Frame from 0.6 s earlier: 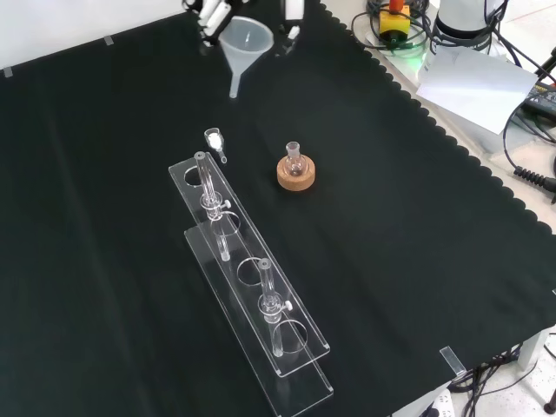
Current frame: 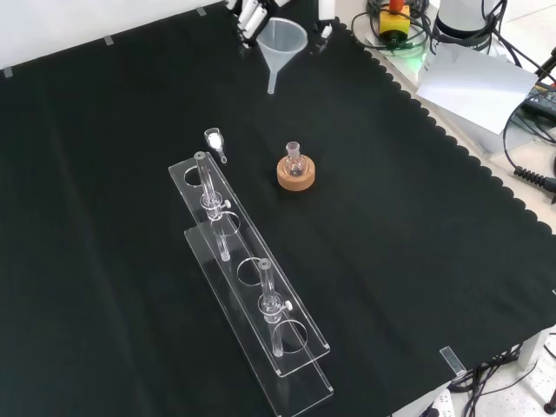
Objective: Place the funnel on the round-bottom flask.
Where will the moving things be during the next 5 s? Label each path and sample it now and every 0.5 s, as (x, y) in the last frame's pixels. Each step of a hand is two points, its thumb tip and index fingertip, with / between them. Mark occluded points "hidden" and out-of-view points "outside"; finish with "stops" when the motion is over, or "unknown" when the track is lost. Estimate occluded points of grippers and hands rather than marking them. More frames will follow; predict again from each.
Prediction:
translucent plastic funnel: (281, 47) (286, 62) (292, 77) (295, 84) (297, 92) (299, 99) (299, 104) (299, 108) (297, 114) stops
white five-fingered robot hand: (316, 49)/(246, 49) (322, 63)/(253, 66) (328, 77)/(260, 82) (330, 85)/(264, 90) (333, 93)/(268, 98) (334, 100)/(269, 105) (333, 106)/(270, 112) (332, 110)/(270, 116) (329, 117)/(268, 122) (329, 119)/(268, 125) (329, 121)/(268, 127)

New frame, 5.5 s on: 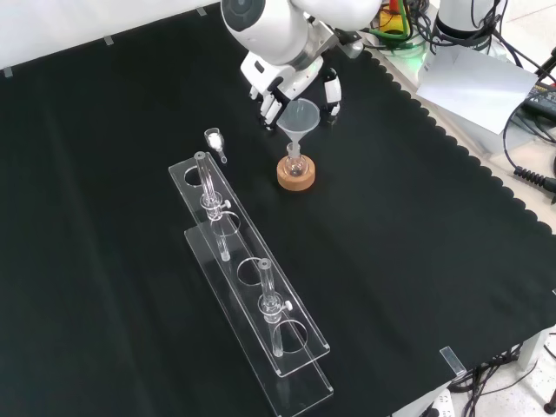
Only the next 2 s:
translucent plastic funnel: (297, 121) (296, 119) (295, 120) (293, 123) (288, 128)
white five-fingered robot hand: (330, 123)/(269, 130) (329, 121)/(268, 129) (328, 121)/(265, 130) (332, 117)/(263, 127) (341, 114)/(262, 123)

